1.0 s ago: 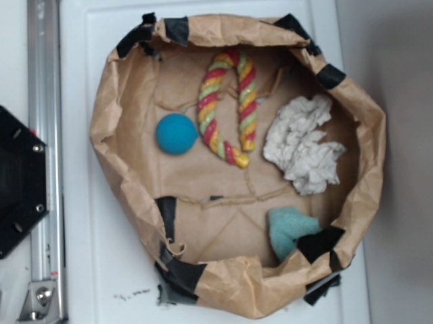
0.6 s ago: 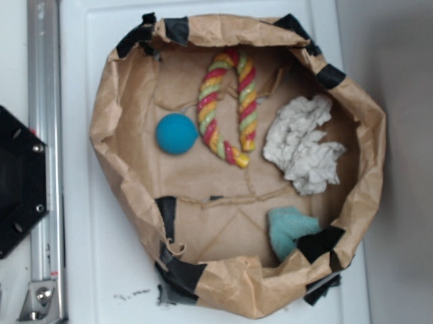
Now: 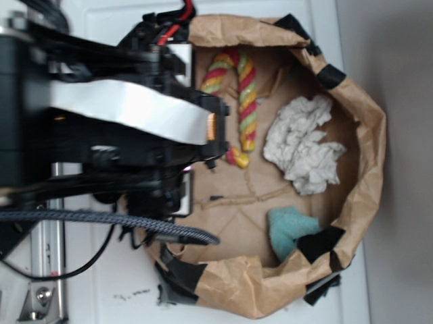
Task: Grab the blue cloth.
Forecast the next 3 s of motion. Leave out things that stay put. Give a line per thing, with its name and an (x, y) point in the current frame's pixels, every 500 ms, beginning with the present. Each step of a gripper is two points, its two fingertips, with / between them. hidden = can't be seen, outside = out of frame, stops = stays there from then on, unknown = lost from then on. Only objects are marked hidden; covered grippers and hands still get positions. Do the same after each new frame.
blue cloth: (293, 233) (293, 233) (293, 233) (293, 234) (294, 238) hidden (317, 234)
black robot gripper: (183, 66)/(183, 192) (238, 115)/(214, 209) (279, 155)/(241, 228) (310, 186)/(263, 243) (315, 209)/(272, 250) (307, 244)/(285, 260) (323, 223)/(302, 240)

